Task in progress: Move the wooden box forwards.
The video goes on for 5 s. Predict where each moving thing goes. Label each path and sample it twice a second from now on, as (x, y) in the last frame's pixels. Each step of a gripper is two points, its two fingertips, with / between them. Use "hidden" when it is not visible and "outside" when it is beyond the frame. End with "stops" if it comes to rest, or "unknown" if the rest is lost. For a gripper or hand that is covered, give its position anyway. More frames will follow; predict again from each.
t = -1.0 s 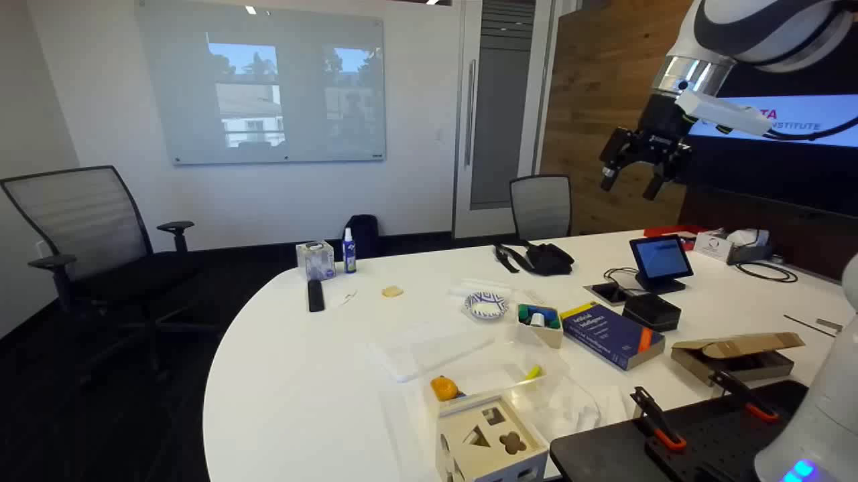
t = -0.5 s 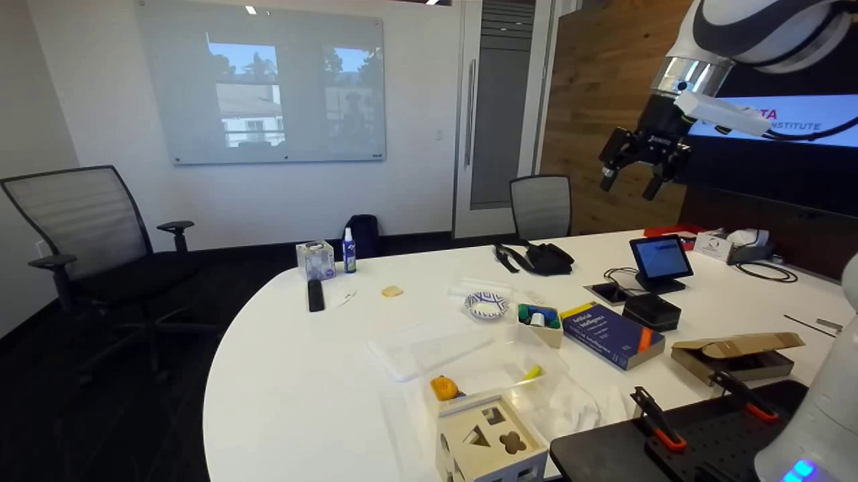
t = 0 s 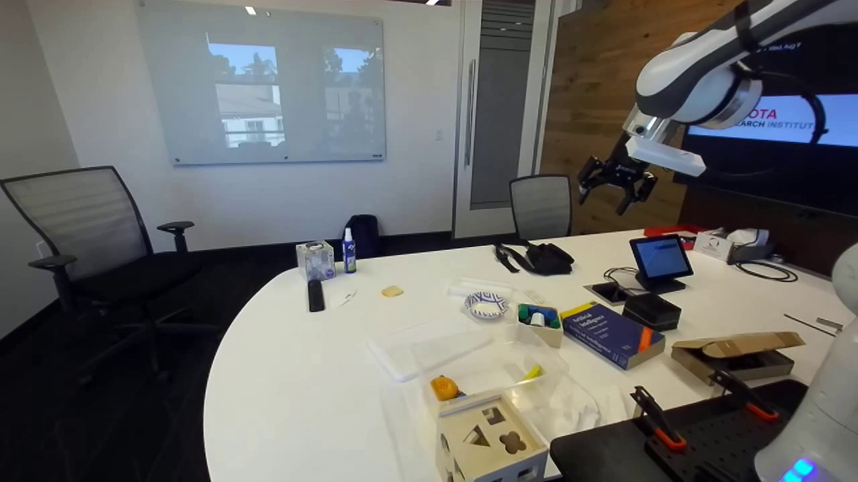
gripper: (616, 212)/(581, 203) (600, 236)/(567, 228) (586, 267)/(556, 261) (585, 287)/(556, 282) (592, 298)/(562, 293) (584, 311)/(555, 304) (579, 316)/(551, 309) (575, 316)/(547, 308) (573, 322)/(546, 313) (565, 325)/(552, 320) (555, 322)/(553, 322)

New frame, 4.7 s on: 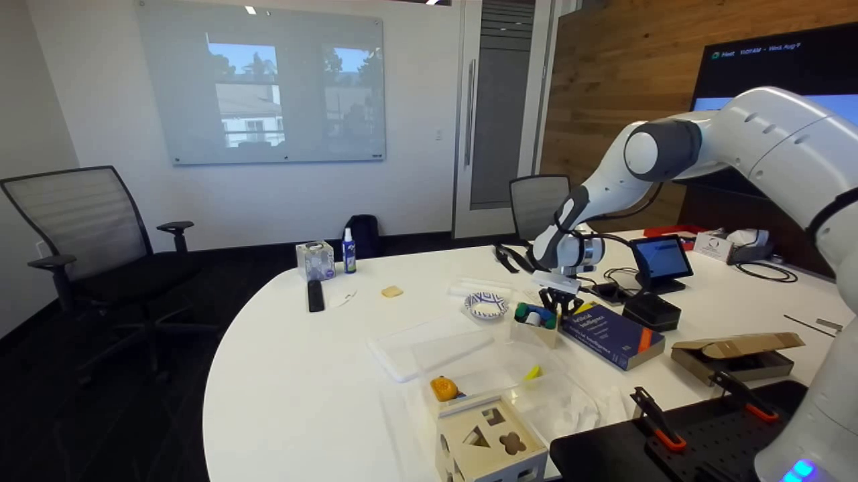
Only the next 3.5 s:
wooden box with coloured blocks: (534, 325) (532, 325) (543, 335) (562, 349) (580, 355) (588, 358) stops
gripper: (562, 324)/(554, 321) (556, 323)/(554, 322) (564, 332)/(562, 332) (590, 347)/(587, 347) (615, 354)/(612, 353) (631, 366)/(616, 362) (640, 342)/(606, 334) (619, 286)/(584, 277)

